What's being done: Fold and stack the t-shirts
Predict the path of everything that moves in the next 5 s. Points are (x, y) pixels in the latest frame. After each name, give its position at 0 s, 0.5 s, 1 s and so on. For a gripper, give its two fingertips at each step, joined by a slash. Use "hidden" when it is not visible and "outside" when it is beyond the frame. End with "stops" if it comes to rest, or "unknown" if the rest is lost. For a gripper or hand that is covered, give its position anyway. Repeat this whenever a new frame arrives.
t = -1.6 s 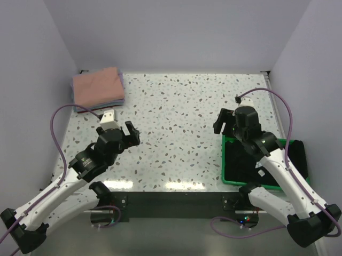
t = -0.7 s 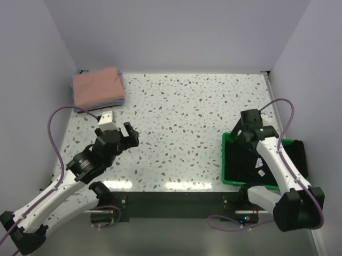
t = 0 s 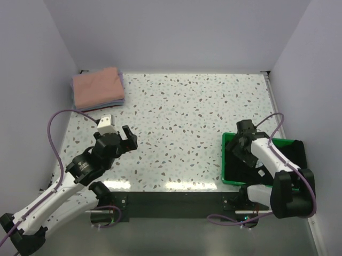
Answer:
black t-shirt: (264, 162) (259, 153) (258, 136) (240, 99) (209, 98) (175, 126) (174, 127) (174, 127) (175, 127) (172, 122) (164, 110)
robot's left gripper: (117, 140)/(136, 136) (118, 140)/(137, 136) (120, 139)/(139, 135) (118, 138)/(136, 134) (115, 140)/(133, 136) (111, 144)/(130, 139) (129, 144)/(146, 142) (133, 142)/(145, 141) (141, 141)/(149, 140) (149, 131)/(149, 131) (150, 81)/(150, 81)
robot's right gripper: (230, 153)/(245, 164) (237, 152)/(238, 152) (265, 111)/(265, 111) (252, 71)/(252, 71) (183, 69)/(184, 69) (186, 122)/(201, 123) (183, 149)/(195, 150) (172, 151)/(183, 151) (172, 154)/(184, 153) (172, 156)/(184, 155) (173, 147)/(184, 148)

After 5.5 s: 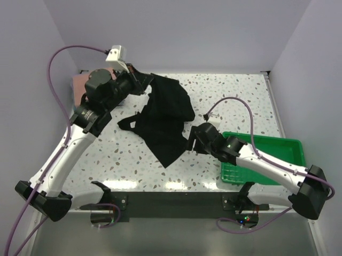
black t-shirt: (163, 119) (160, 122) (159, 122) (159, 121) (167, 118) (172, 118) (169, 126) stops
robot's left gripper: (152, 75)/(152, 75) (149, 64)/(149, 64) (138, 64)/(138, 64) (138, 65)/(138, 65) (109, 56)/(109, 56) (81, 88)/(81, 88) (103, 110)/(103, 110) (108, 114)/(108, 114) (108, 114)/(108, 114) (105, 116)/(105, 116) (96, 118)/(96, 118)
robot's right gripper: (186, 144)/(199, 146) (177, 149)/(188, 149) (179, 148)/(189, 148) (182, 147)/(182, 147) (207, 120)/(207, 120) (224, 73)/(224, 73) (194, 100)/(206, 99) (186, 152)/(197, 151) (184, 153)/(194, 152) (191, 146)/(191, 146) (198, 97)/(201, 97)

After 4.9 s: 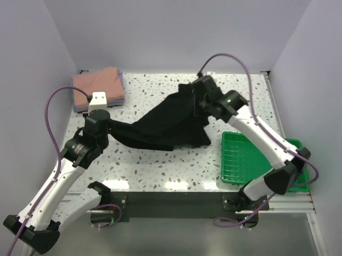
black t-shirt: (168, 124) (168, 130) (167, 134) (167, 134) (167, 134) (167, 134) (170, 127) (179, 97) (177, 78) (165, 122) (163, 124)
robot's left gripper: (98, 118)/(98, 118) (94, 119)/(94, 119) (98, 115)/(98, 115) (100, 115)/(100, 115) (100, 115)/(100, 115) (100, 115)/(100, 115) (113, 120)/(113, 120) (106, 47)/(106, 47) (43, 31)/(43, 31) (42, 46)/(42, 46) (95, 71)/(95, 71)
robot's right gripper: (198, 110)/(198, 110) (191, 129)/(200, 128) (202, 154)/(208, 154) (199, 156)/(205, 156) (200, 159)/(206, 159) (204, 161)/(204, 161) (211, 133)/(211, 133) (218, 51)/(218, 51) (284, 16)/(284, 16) outside (210, 51)/(210, 51)

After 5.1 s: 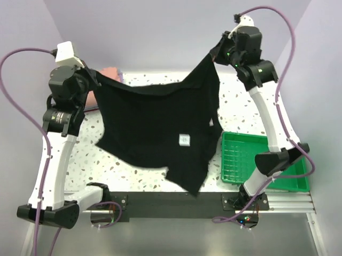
black t-shirt: (163, 124) (154, 82) (164, 112) (176, 141) (156, 146) (156, 146) (155, 144) (156, 134) (156, 130) stops
robot's left gripper: (93, 70)/(93, 70) (21, 40)/(21, 40) (15, 46)/(15, 46) (108, 108)/(124, 105) (108, 109)/(127, 106) (99, 139)/(116, 132) (103, 144)/(118, 136) (104, 127)/(118, 120) (102, 125)/(116, 119) (99, 135)/(113, 126) (104, 139)/(117, 128)
robot's right gripper: (213, 50)/(213, 50) (300, 21)/(300, 21) (293, 4)/(293, 4) (195, 73)/(206, 77) (197, 87)/(212, 91) (180, 126)/(195, 127) (181, 130)/(195, 132) (182, 115)/(195, 118) (182, 111)/(195, 113) (187, 121)/(200, 122) (186, 128)/(200, 129)

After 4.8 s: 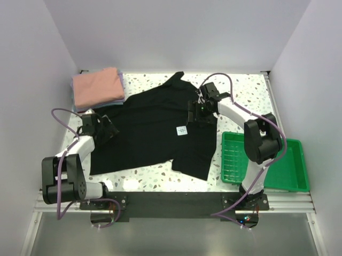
black t-shirt: (156, 130) (155, 125) (155, 122) stops
robot's left gripper: (103, 141)/(117, 131) (103, 132)/(116, 122) (97, 130)/(112, 121) (84, 155)/(94, 142) (85, 159)/(90, 152) (85, 159)/(88, 154) (85, 155)/(85, 155) (84, 153)/(84, 153) (85, 152)/(85, 152) (86, 150)/(86, 150) (86, 146)/(86, 146)
robot's right gripper: (187, 124)/(200, 126) (185, 124)/(198, 125) (182, 115)/(195, 117) (188, 121)/(202, 123) (192, 136)/(206, 137) (192, 141)/(206, 142) (193, 143)/(206, 144) (193, 158)/(206, 157) (196, 169)/(205, 169) (198, 168)/(201, 168) (196, 168)/(196, 168)

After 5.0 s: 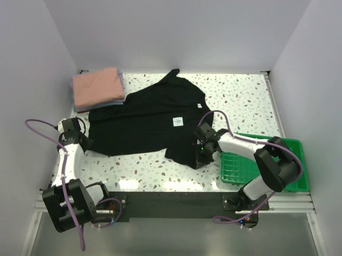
black t-shirt: (154, 121) (154, 123) (155, 128) (154, 131) (153, 129) (153, 126) (153, 122) stops
robot's left gripper: (86, 146)/(86, 146) (87, 146)/(87, 146) (88, 153)/(88, 153) (90, 160)/(90, 160) (95, 151)/(95, 151) (96, 144)/(96, 144) (92, 140)/(92, 140) (88, 136)/(88, 136) (87, 136)/(87, 136) (81, 142)/(93, 131) (100, 135)/(113, 126)
robot's right gripper: (196, 168)/(196, 168) (203, 164)/(203, 164) (210, 171)/(210, 171) (213, 173)/(213, 173) (201, 146)/(201, 146) (193, 121)/(193, 121) (194, 110)/(194, 110) (198, 105)/(198, 105) (197, 103)/(197, 103) (195, 99)/(202, 99) (178, 106)/(186, 105)

